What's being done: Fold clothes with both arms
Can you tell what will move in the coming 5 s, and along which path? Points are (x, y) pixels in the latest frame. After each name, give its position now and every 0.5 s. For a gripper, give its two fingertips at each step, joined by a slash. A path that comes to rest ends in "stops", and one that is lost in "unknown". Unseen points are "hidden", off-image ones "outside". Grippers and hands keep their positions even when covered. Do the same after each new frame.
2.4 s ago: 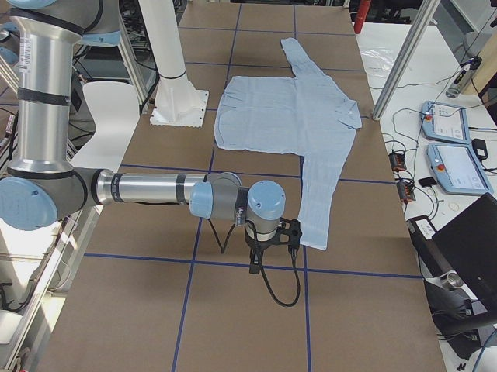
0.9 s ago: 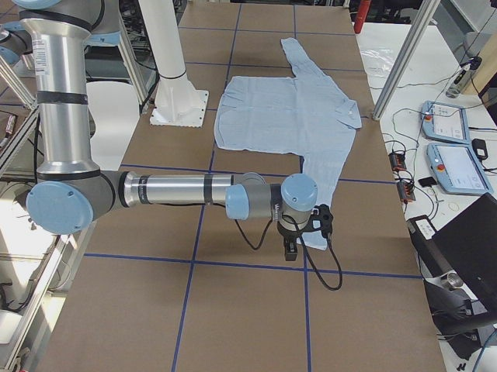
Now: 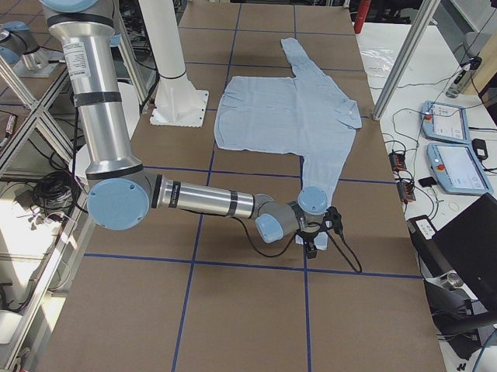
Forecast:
light blue shirt: (293, 124) (293, 124) (293, 124) (293, 124) (293, 124) (293, 124) (292, 123) (291, 121) (290, 118) (288, 115) (287, 112)
robot's right gripper: (301, 230)/(308, 253) (299, 228)/(306, 249) (299, 231)/(304, 250) (299, 234)/(303, 248) (299, 235)/(303, 247) (304, 236)/(304, 237) (314, 208)/(314, 208) (329, 145)/(329, 145) (327, 88)/(327, 89) (319, 82)/(319, 83) (308, 88)/(308, 88)

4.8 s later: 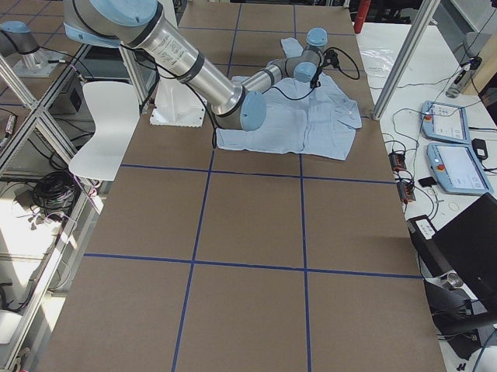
robot's left gripper: outside/(295, 1) outside/(295, 2) outside/(298, 4) (296, 13)/(295, 19) (290, 27)/(290, 34) (291, 32)/(291, 38) (290, 37)/(290, 42) stops
robot's right gripper: (312, 87)/(312, 87) (300, 84)/(302, 87) (296, 78)/(302, 89) (301, 83)/(306, 94) (310, 99)/(316, 113) (312, 115)/(320, 130) (312, 119)/(320, 134) stops

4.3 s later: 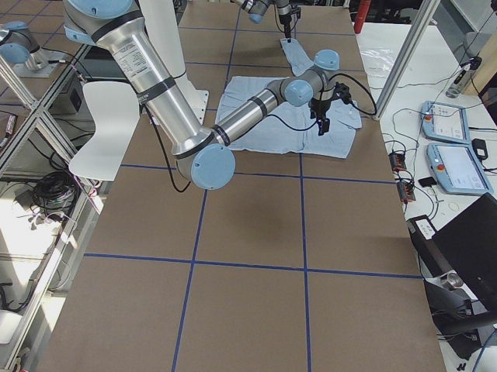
robot's left gripper: (290, 39)/(289, 43) (290, 39)/(289, 43) (290, 39)/(289, 42) (290, 38)/(289, 42) (290, 38)/(290, 41) (290, 38)/(290, 40) (292, 38)/(292, 38) (301, 30)/(301, 30) (309, 25)/(310, 25) (311, 26)/(311, 26) (312, 43)/(312, 43)
robot's right gripper: (312, 120)/(320, 135) (312, 120)/(320, 136) (312, 120)/(320, 136) (312, 120)/(320, 135) (311, 120)/(319, 135) (310, 121)/(318, 136) (308, 123)/(316, 138) (305, 133)/(312, 150) (295, 156)/(302, 173) (290, 169)/(297, 188) (290, 172)/(297, 191)

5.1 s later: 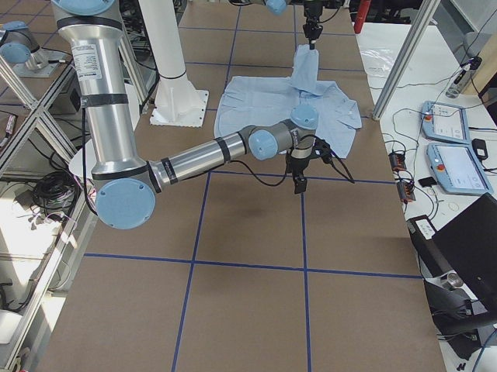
robot's left gripper: (312, 49)/(312, 49) (309, 84)/(309, 84) (301, 113)/(301, 113) (290, 122)/(294, 125) (289, 112)/(296, 116) (278, 83)/(281, 88) (270, 59)/(272, 65) stops
robot's right gripper: (290, 173)/(297, 192) (288, 177)/(295, 196) (288, 177)/(294, 196) (287, 174)/(293, 194) (285, 163)/(291, 182) (268, 142)/(270, 158) (237, 138)/(236, 153) (219, 142)/(219, 156) (217, 143)/(217, 156) (222, 142)/(221, 154) (225, 141)/(225, 151)

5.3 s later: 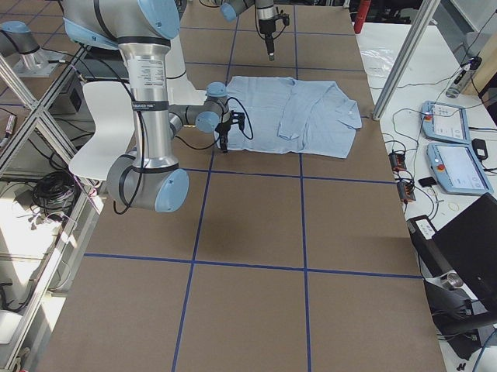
robot's left gripper: (270, 56)/(272, 61) (270, 57)/(272, 62) (271, 57)/(272, 62) (265, 59)/(266, 65) (248, 64)/(250, 70) (242, 70)/(244, 76) (238, 76)/(239, 82) (237, 76)/(237, 82) (237, 77)/(237, 83) (237, 78)/(237, 82) (235, 79)/(236, 79)
robot's right gripper: (226, 143)/(226, 153) (227, 146)/(227, 151) (228, 146)/(228, 146) (230, 141)/(230, 141) (232, 139)/(232, 139) stops

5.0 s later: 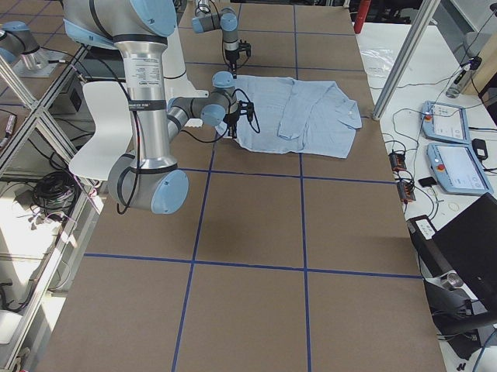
light blue shirt: (288, 115) (290, 114) (294, 113) (297, 113) (299, 113) (302, 113) (306, 113) (312, 114) (318, 115) stops
robot's left gripper: (235, 79)/(235, 79) (239, 75)/(239, 75) (247, 69)/(247, 69) (252, 65)/(252, 65) (254, 63)/(254, 63) (257, 61)/(258, 61) (274, 56)/(274, 56) (297, 56)/(297, 56) (314, 62)/(314, 62) (318, 68)/(318, 68) (320, 69)/(320, 69)
robot's right gripper: (235, 138)/(235, 138) (239, 135)/(239, 135) (246, 132)/(246, 132) (251, 130)/(251, 130) (256, 130)/(256, 130) (264, 126)/(264, 126) (279, 120)/(279, 120) (303, 120)/(303, 120) (323, 129)/(323, 129) (332, 129)/(332, 129) (336, 137)/(336, 137)

